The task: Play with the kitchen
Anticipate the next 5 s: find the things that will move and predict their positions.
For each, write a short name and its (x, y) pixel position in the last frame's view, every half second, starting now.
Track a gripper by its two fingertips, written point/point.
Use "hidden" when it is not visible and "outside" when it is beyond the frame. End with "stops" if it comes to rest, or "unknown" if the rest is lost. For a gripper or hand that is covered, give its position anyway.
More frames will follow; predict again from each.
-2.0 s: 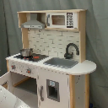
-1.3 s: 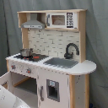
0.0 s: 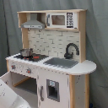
gripper: outside (3, 41)/outside (8, 39)/(4, 46) (12, 40)/(7, 47) (14, 40)/(9, 47) (16, 40)/(12, 46) (18, 41)/(14, 46) (20, 41)/(16, 47) (21, 42)/(18, 47) (21, 42)/(18, 48) (22, 43)/(19, 48)

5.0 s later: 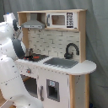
small steel pot: (26, 52) (26, 52) (26, 52) (26, 52) (26, 52) (26, 52) (26, 52) (26, 51) (25, 47) (25, 44) (27, 44)
gripper: (22, 43)/(19, 48) (22, 43)/(19, 48) (22, 44)/(19, 49) (23, 44)/(20, 48) (24, 44)/(21, 49) (26, 49)/(23, 53) (25, 53)/(22, 57) (23, 53)/(23, 53) (22, 49)/(22, 49) (22, 45)/(22, 45) (23, 43)/(23, 43)

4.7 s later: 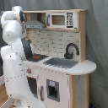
small steel pot: (25, 43) (28, 44) (31, 44) (35, 45) (38, 47) (41, 48) (46, 49) (53, 51) (57, 56) (58, 59) (59, 61)
gripper: (22, 44)/(22, 44) (24, 43)/(24, 43) (28, 44)/(28, 44) (31, 45)/(31, 45) (34, 47)/(34, 47) (37, 49)/(37, 49) (40, 51)/(40, 51) (49, 53)/(49, 53) (54, 58)/(54, 58) (56, 61)/(56, 61) (57, 64)/(57, 64)

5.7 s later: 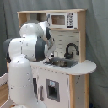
gripper: (53, 57)/(49, 61) (44, 53)/(40, 57) (35, 51)/(32, 56) (26, 50)/(24, 55) (17, 49)/(15, 54) (7, 51)/(6, 56) outside outside outside outside outside

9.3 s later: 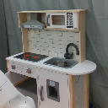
white oven door with window: (2, 93) (2, 93) (2, 93) (2, 93) (2, 93) (2, 93) (4, 94) (8, 94) (13, 94) (19, 93) (22, 91)
gripper: outside outside outside outside outside outside outside (4, 89)/(6, 97) (13, 86)/(15, 94) (19, 84)/(20, 92) (24, 82)/(25, 90)

